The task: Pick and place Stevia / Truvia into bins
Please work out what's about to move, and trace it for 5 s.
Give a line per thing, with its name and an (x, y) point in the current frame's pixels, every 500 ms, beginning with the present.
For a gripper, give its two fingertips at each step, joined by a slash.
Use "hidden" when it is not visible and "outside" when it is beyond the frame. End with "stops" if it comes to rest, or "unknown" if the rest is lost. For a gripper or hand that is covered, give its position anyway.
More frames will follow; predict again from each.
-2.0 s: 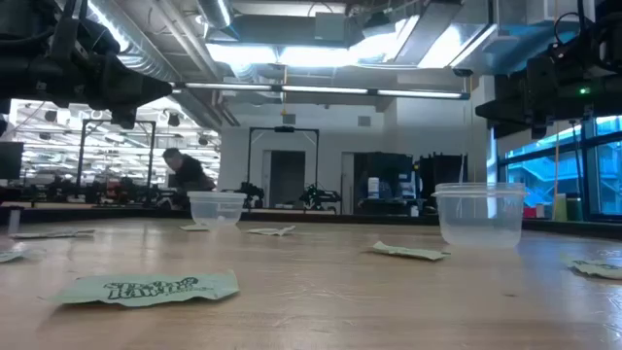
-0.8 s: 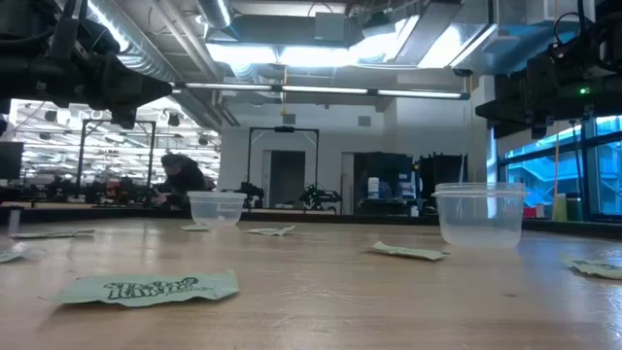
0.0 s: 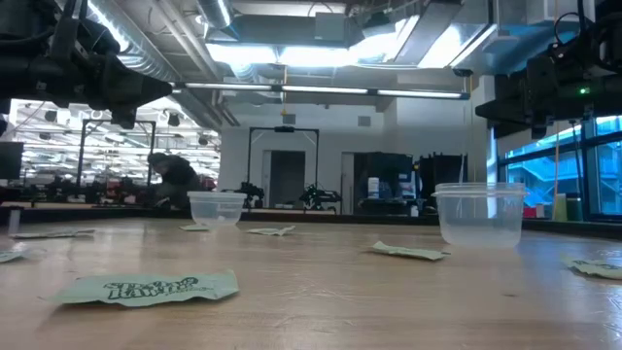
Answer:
robot's left gripper: (171, 92)/(171, 91) (171, 92)/(171, 91) (174, 96)/(174, 96) (174, 96)/(174, 96) (174, 96)/(174, 95) (177, 113)/(174, 110) (178, 128)/(173, 125) (208, 139)/(204, 139) (205, 193)/(198, 197) (199, 223)/(191, 227) (198, 225)/(191, 228)

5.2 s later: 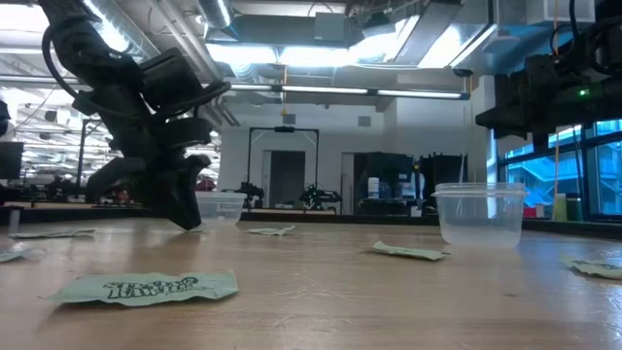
green Stevia packet: (195, 227) (205, 228) (205, 227) (212, 198) (220, 168) (221, 168) (218, 188) (212, 202) (212, 215) (212, 221) (212, 221)
robot's left gripper: (194, 228)/(188, 230) (197, 238)/(194, 239) (195, 238)/(195, 238) (198, 217)/(198, 217) (220, 161)/(220, 161) (213, 168)/(213, 168) (219, 189)/(219, 189) (215, 202)/(215, 202) (217, 199)/(218, 199) (245, 160)/(245, 160) (249, 168)/(244, 169)

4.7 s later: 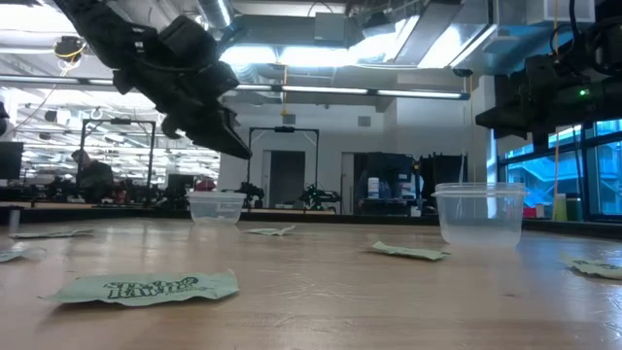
green Stevia packet: (271, 231) (271, 231) (272, 231) (273, 231) (274, 231) (274, 231) (272, 231) (270, 227) (267, 224) (266, 224) (258, 211)
robot's left gripper: (250, 156)/(248, 157) (250, 188)/(245, 190) (268, 202)/(261, 205) (270, 220)/(265, 222) (268, 231)/(264, 233) (263, 234)/(262, 235) (258, 237)/(254, 237) (255, 239)/(253, 241) (256, 238)/(255, 239) (257, 238)/(256, 238) (257, 226)/(256, 226)

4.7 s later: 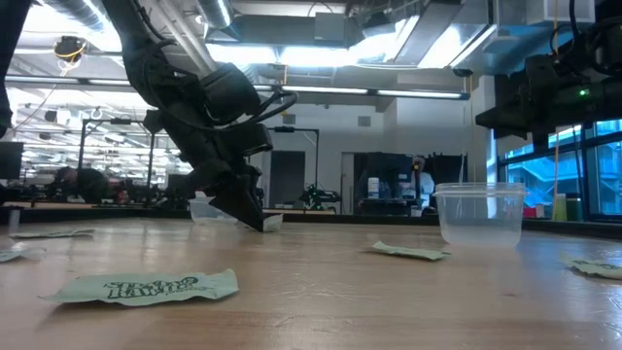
green Stevia packet: (266, 224) (252, 202) (237, 181) (223, 159) (221, 175) (220, 195) (220, 217) stops
robot's left gripper: (257, 237)/(256, 238) (257, 216)/(257, 216) (240, 169)/(240, 169) (221, 163)/(221, 163) (219, 190)/(220, 191) (224, 161)/(224, 161) (172, 170)/(168, 170) (121, 174)/(113, 174) (89, 188)/(73, 191) (49, 195)/(24, 200) (27, 209)/outside

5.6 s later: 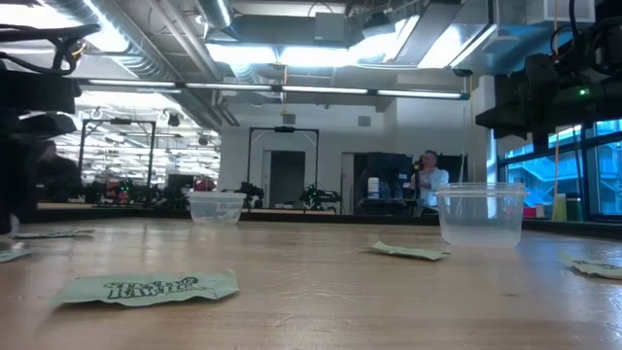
green Stevia packet: (52, 234) (52, 234) (52, 234) (54, 234) (59, 234) (77, 234) (98, 233) (92, 232) (172, 178) (210, 167) (222, 177)
robot's left gripper: (31, 221)/(8, 230) (31, 222)/(7, 232) (36, 225)/(11, 234) (43, 231)/(18, 238) (51, 235)/(35, 239) (71, 247)/(59, 249) (69, 247)/(62, 248) (73, 233)/(70, 234) (168, 175)/(167, 175) (217, 161)/(217, 161) (220, 171)/(221, 172)

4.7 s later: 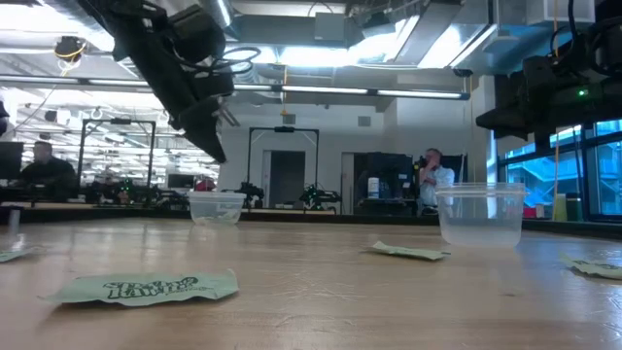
green Stevia packet: (225, 162) (219, 187) (216, 207) (215, 213) stops
robot's left gripper: (223, 160)/(223, 160) (221, 184)/(221, 184) (215, 195)/(216, 196) (214, 190)/(217, 192) (234, 143)/(234, 144) (217, 123)/(210, 116) (29, 156)/(3, 147) outside outside outside outside

